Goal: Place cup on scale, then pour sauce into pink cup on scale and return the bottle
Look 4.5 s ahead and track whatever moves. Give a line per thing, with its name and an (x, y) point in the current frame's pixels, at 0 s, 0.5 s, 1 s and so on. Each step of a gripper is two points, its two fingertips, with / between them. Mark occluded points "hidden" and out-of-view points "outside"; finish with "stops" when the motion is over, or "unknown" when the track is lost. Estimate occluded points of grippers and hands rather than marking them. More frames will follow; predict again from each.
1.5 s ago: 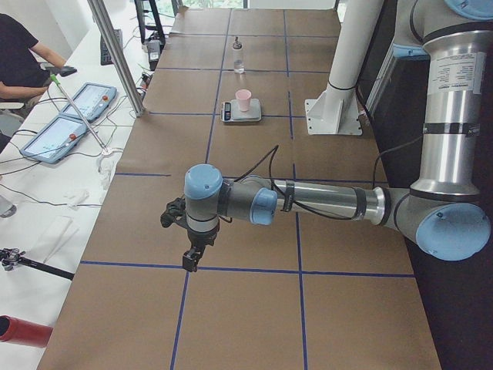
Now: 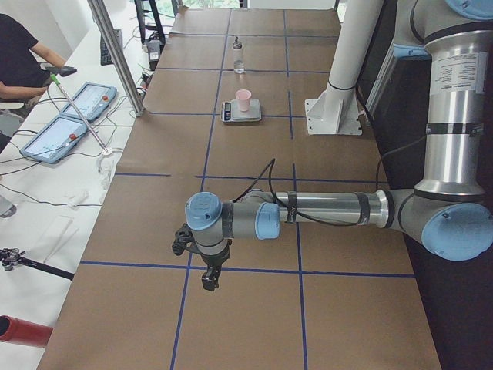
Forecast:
robot's left gripper: (216, 285)/(226, 259) (216, 285)/(224, 258) (215, 282)/(221, 254) (208, 277)/(216, 250) stops

